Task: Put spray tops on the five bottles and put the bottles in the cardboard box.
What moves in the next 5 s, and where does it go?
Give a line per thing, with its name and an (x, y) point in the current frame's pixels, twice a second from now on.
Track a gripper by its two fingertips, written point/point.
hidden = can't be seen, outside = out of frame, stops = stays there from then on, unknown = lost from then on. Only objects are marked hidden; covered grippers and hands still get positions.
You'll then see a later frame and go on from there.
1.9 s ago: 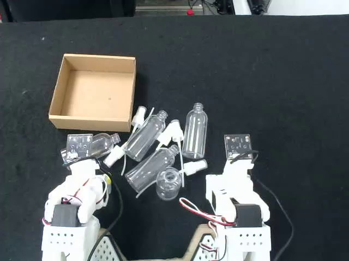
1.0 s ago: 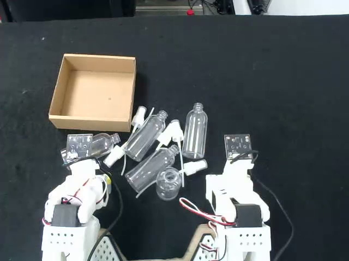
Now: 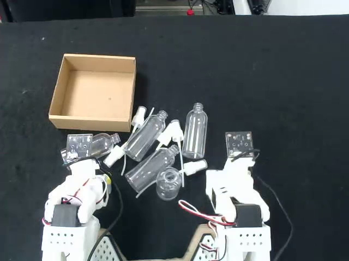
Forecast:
left gripper: (107, 175)/(99, 174) (109, 175)/(101, 174) (120, 177)/(111, 174) (89, 152)/(78, 154) (59, 138)/(43, 146) (51, 115)/(34, 123) (49, 90)/(30, 97) (89, 131)/(70, 126) (128, 172)/(111, 156) (164, 201)/(144, 174) (176, 191)/(156, 167)
right gripper: (219, 167)/(227, 167) (215, 146)/(222, 146) (211, 151)/(218, 149) (210, 152)/(217, 150) (210, 152)/(217, 150) (216, 150)/(223, 149) (224, 148)/(231, 147) (233, 145)/(241, 145) (243, 142)/(250, 143) (249, 141)/(256, 142) (249, 141)/(256, 142)

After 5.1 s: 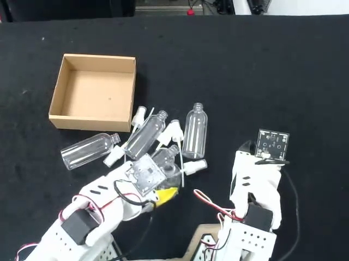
clear plastic bottle: (168, 181) (171, 172) (176, 172) (174, 177) (174, 177) (173, 178) (169, 183) (157, 180) (109, 152) (61, 124) (12, 141)
left gripper: (178, 188)/(158, 165) (184, 181)/(163, 157) (186, 169)/(162, 148) (181, 170)/(157, 151) (188, 174)/(161, 161) (193, 178)/(164, 169) (192, 180)/(163, 172) (177, 175)/(155, 168) (130, 143)/(105, 136) (83, 110)/(56, 104) (25, 127)/(9, 129)
right gripper: (249, 141)/(256, 142) (249, 141)/(256, 142) (249, 141)/(256, 142) (249, 141)/(256, 142) (249, 141)/(256, 142) (249, 141)/(256, 142) (249, 141)/(256, 142) (248, 140)/(255, 142) (241, 138)/(248, 139) (234, 136)/(242, 136) (203, 130)/(211, 127)

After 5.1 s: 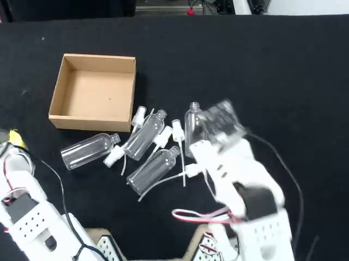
clear plastic bottle: (2, 145) (11, 139) (24, 135) (27, 133) (27, 133) (33, 121) (91, 113) (132, 117) (139, 124) (143, 128) (143, 128)
clear plastic bottle: (196, 131) hidden (196, 131) hidden hidden (200, 133) (202, 132) (203, 131) (203, 131) (203, 131) hidden
clear plastic bottle: (153, 171) (153, 171) (153, 171) (154, 172) (156, 175) stops
white spray top with tube: (179, 141) (179, 141) (180, 141) (181, 141) (182, 141) (189, 128) (207, 81) (200, 51) (174, 42) (156, 41) (152, 50)
left gripper: (13, 130)/(0, 134) (9, 120)/(0, 131) (24, 118)/(4, 135) (28, 117)/(6, 136) (28, 117)/(7, 136) (38, 104)/(12, 119) (106, 102)/(79, 102) (153, 112)/(125, 102) (160, 119)/(132, 108) (165, 123)/(136, 111) (165, 123)/(136, 111)
right gripper: (196, 128)/(205, 125) (181, 127)/(194, 123) (173, 130)/(189, 125) (174, 132)/(189, 129) (175, 134)/(187, 132) (183, 120)/(194, 118) (199, 73)/(217, 72) (190, 43)/(212, 41) (162, 34)/(185, 30) (144, 33)/(166, 28) (140, 42)/(161, 37)

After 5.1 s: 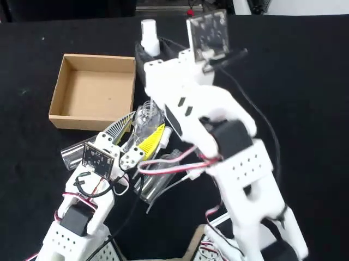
clear plastic bottle: (143, 128) (143, 130) (140, 130) (137, 131) (134, 131) (52, 126) (3, 123) hidden hidden hidden hidden
white spray top with tube: (151, 52) (156, 75) (149, 86) (143, 97) (136, 108) hidden hidden hidden hidden hidden hidden
left gripper: (165, 123)/(136, 111) (165, 126)/(136, 111) (161, 124)/(133, 111) (156, 121)/(129, 110) (152, 119)/(125, 110) (63, 107)/(47, 107) (6, 99)/(0, 108) (0, 99)/(0, 113) (0, 110)/(0, 125) (0, 115)/(0, 129) (0, 115)/(0, 128)
right gripper: (140, 44)/(160, 39) (148, 67)/(167, 62) (152, 75)/(174, 66) (156, 83)/(180, 71) (160, 90)/(187, 75) (171, 108)/(197, 96) (178, 119)/(203, 110) (178, 120)/(202, 112) stops

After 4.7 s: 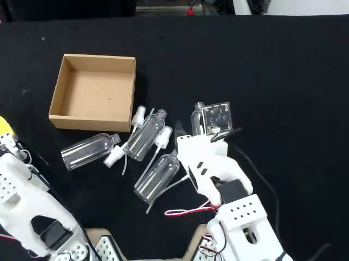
left gripper: (0, 116)/(0, 129) (0, 114)/(0, 128) (5, 111)/(0, 125) (6, 110)/(0, 123) (2, 110)/(0, 124) (2, 106)/(0, 119) (3, 101)/(0, 114) (2, 99)/(0, 112) (0, 98)/(0, 111) (1, 99)/(0, 112) (2, 102)/(0, 115)

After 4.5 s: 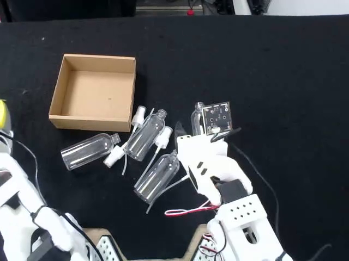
left gripper: (1, 99)/(0, 112) (2, 102)/(0, 115) (3, 105)/(0, 117) (4, 108)/(0, 120) (5, 100)/(0, 112) (7, 99)/(0, 111) (4, 100)/(0, 112) (2, 101)/(0, 113) (1, 100)/(0, 113) (1, 100)/(0, 113) (0, 104)/(0, 117)

